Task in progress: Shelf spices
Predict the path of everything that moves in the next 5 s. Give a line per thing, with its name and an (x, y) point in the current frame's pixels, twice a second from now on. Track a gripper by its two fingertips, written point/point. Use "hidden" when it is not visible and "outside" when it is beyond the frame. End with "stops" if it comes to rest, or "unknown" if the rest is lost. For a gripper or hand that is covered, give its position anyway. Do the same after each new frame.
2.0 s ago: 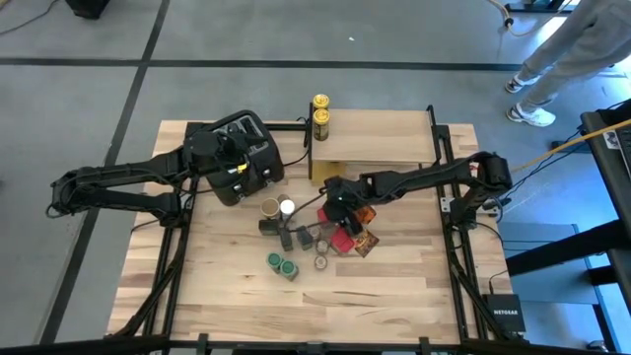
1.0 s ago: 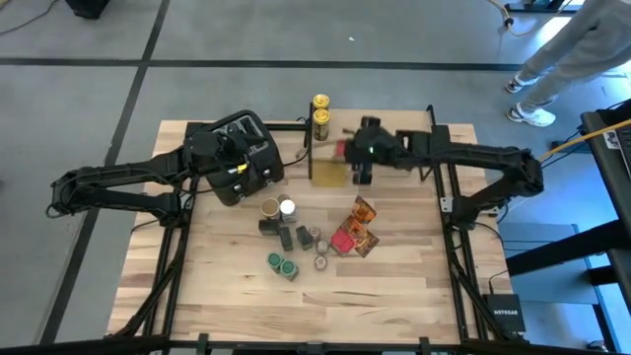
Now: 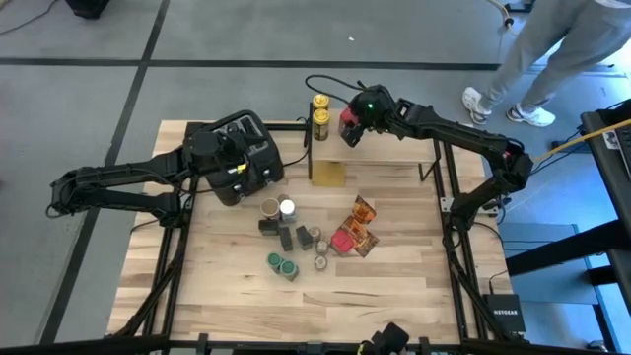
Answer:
red-lidded spice jar: (349, 121) (350, 123) (350, 123) (346, 123) (342, 123) (340, 124) (337, 125) stops
robot's right gripper: (345, 122)/(356, 110) (361, 121)/(372, 106) (371, 123)/(383, 111) (359, 128)/(370, 115) (349, 135)/(358, 123) (360, 122)/(371, 109) (346, 130)/(355, 116) (347, 139)/(356, 125) (338, 137)/(348, 122) (336, 132)/(346, 118) (334, 133)/(344, 118)

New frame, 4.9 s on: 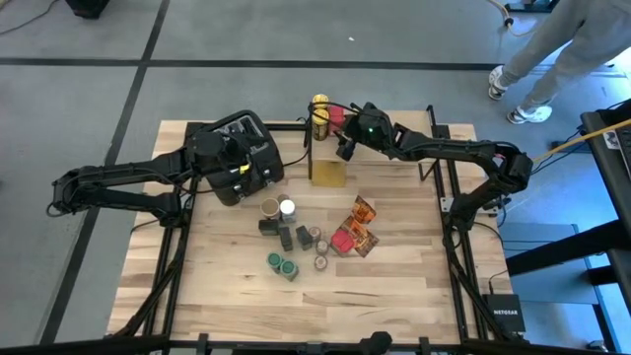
red-lidded spice jar: (342, 242) (342, 242) (342, 242) (342, 242) (342, 242) hidden hidden hidden (344, 209) (347, 155) (363, 119)
robot's right gripper: (334, 133)/(344, 118) (340, 133)/(350, 118) (341, 203)/(344, 184) (335, 234)/(334, 213) (333, 250)/(340, 228) (339, 250)/(346, 230) (338, 254)/(347, 235) (339, 250)/(345, 237) (341, 238)/(347, 225) (348, 163)/(358, 151) (362, 125)/(373, 119)

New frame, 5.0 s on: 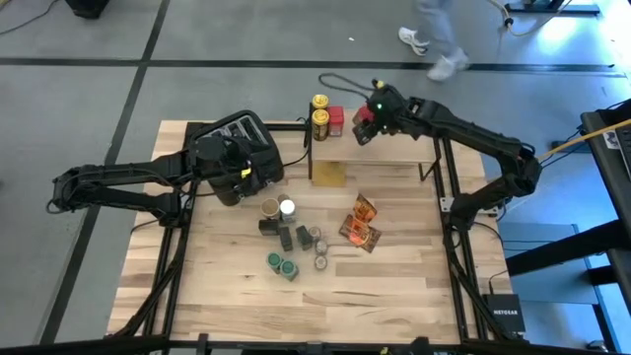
red-lidded spice jar: (363, 119) (354, 123) stops
robot's right gripper: (362, 125)/(373, 119) (351, 127)/(363, 121) (349, 120)/(364, 110) (370, 128)/(385, 115) (364, 129)/(379, 117) (358, 128)/(373, 116) (360, 139)/(373, 126) (350, 137)/(363, 123) (348, 133)/(361, 119) stops

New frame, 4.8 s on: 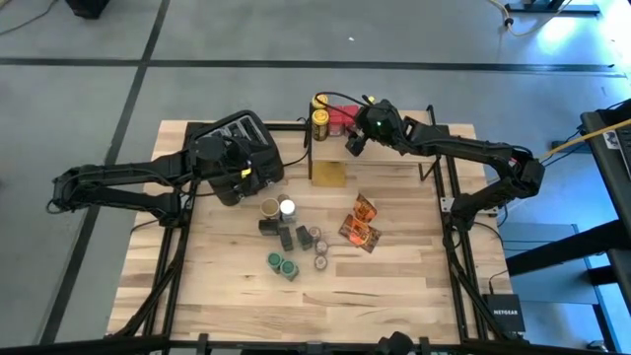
robot's right gripper: (346, 130)/(359, 115) (346, 130)/(359, 115) (348, 127)/(361, 113) (355, 127)/(368, 112) (369, 127)/(384, 114) (360, 128)/(374, 116) (357, 128)/(370, 116) (369, 134)/(382, 120) (347, 207)/(350, 185) (330, 246)/(328, 224) (323, 251)/(321, 234)

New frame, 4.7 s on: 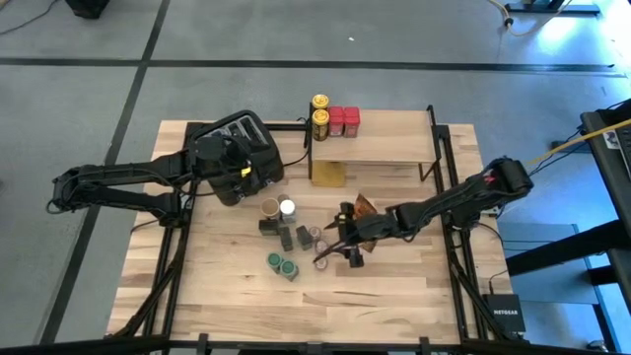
small silver-lidded spice jar: (321, 248) (321, 248) (321, 248) (322, 247) (322, 245) (328, 229) (327, 198) (325, 154) (322, 146) stops
robot's right gripper: (327, 249)/(325, 229) (321, 250)/(320, 234) (320, 254)/(318, 239) (317, 252)/(316, 240) (318, 249)/(318, 239) (323, 233)/(324, 222) (320, 200)/(322, 189) (320, 156)/(324, 146) (317, 150)/(320, 141) (316, 148)/(321, 137) (318, 149)/(324, 134)

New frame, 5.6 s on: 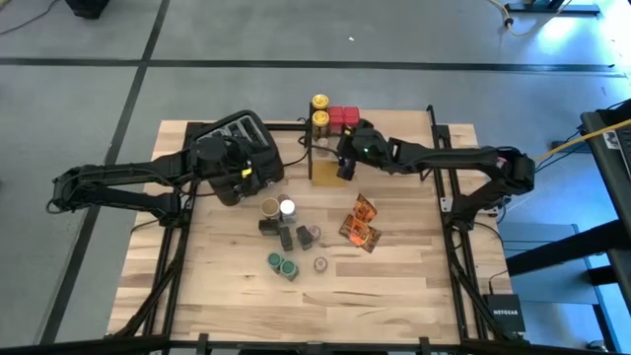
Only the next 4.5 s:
robot's right gripper: (334, 151)/(340, 136) (325, 152)/(331, 138) (326, 158)/(332, 144) (317, 231)/(316, 214) (324, 273)/(319, 257) (318, 274)/(313, 258) stops

